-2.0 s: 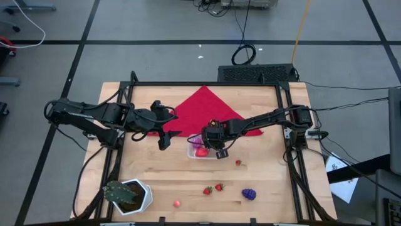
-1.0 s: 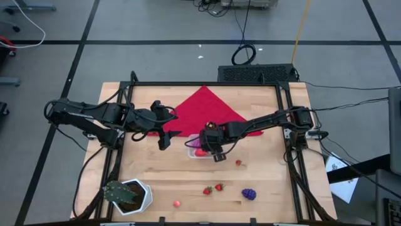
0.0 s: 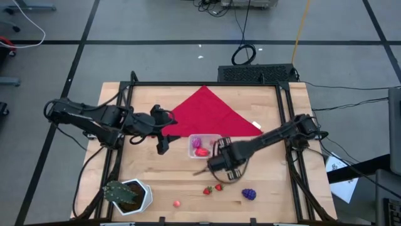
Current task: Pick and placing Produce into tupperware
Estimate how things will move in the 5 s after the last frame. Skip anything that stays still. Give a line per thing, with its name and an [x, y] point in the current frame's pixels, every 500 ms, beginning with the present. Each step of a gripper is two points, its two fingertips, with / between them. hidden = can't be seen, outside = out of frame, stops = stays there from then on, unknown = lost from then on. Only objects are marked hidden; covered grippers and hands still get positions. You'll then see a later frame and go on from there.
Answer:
robot's left gripper: [178, 124]/[181, 137] [176, 132]/[179, 146] stops
robot's right gripper: [228, 162]/[226, 154] [235, 168]/[233, 160] [237, 167]/[236, 159] [240, 166]/[239, 158] [240, 165]/[240, 158] [240, 164]/[240, 159] [240, 162]/[239, 158] [217, 157]/[216, 153] [210, 151]/[210, 146] stops

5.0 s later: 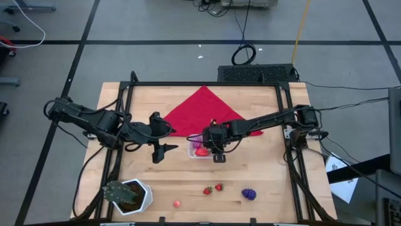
robot's right gripper: [211, 150]/[210, 146] [212, 150]/[212, 145] [212, 152]/[212, 147] [212, 152]/[212, 147] [212, 153]/[211, 146] [212, 151]/[211, 143] [230, 180]/[227, 171] [241, 190]/[240, 180] [251, 191]/[252, 182] [248, 195]/[249, 187] [248, 194]/[249, 186]

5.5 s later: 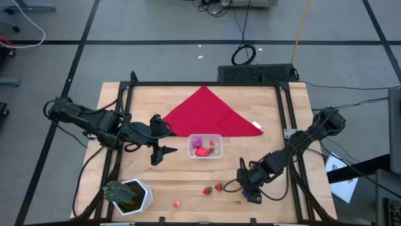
robot's right gripper: [249, 194]/[249, 186] [250, 194]/[251, 185] [248, 198]/[249, 189] [248, 198]/[250, 188] [251, 195]/[253, 186] [251, 196]/[252, 187] [249, 198]/[250, 189] [249, 198]/[250, 189] [246, 193]/[247, 184] [242, 187]/[242, 179] [240, 186]/[240, 177]

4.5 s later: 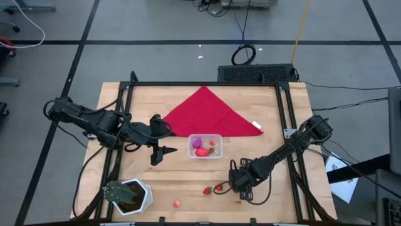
robot's right gripper: [242, 187]/[242, 179] [240, 186]/[240, 177] [242, 184]/[242, 175] [244, 183]/[244, 174] [245, 181]/[245, 172] [244, 182]/[245, 173] [245, 183]/[245, 174] [245, 183]/[246, 172] [244, 185]/[245, 172] [245, 184]/[246, 171] [249, 182]/[249, 169]

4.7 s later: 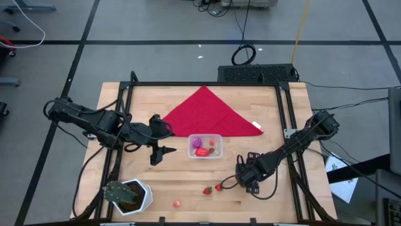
dark purple grape bunch: hidden hidden hidden hidden hidden hidden hidden [223, 156] [212, 144] stops
robot's right gripper: [248, 182]/[249, 169] [249, 182]/[249, 169] [248, 181]/[248, 168] [246, 180]/[246, 167] [246, 179]/[246, 168] [245, 178]/[245, 168] [235, 173]/[235, 164] [220, 161]/[219, 151] [210, 146]/[210, 137] [211, 151]/[211, 142] [211, 150]/[211, 141]

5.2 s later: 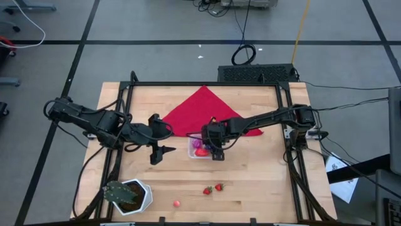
robot's right gripper: [211, 150]/[211, 141] [212, 151]/[212, 142] [212, 151]/[211, 142] [211, 151]/[211, 141] [211, 151]/[210, 140] [209, 152]/[208, 140] [216, 177]/[214, 164] [222, 185]/[220, 173] [220, 192]/[216, 180] stops

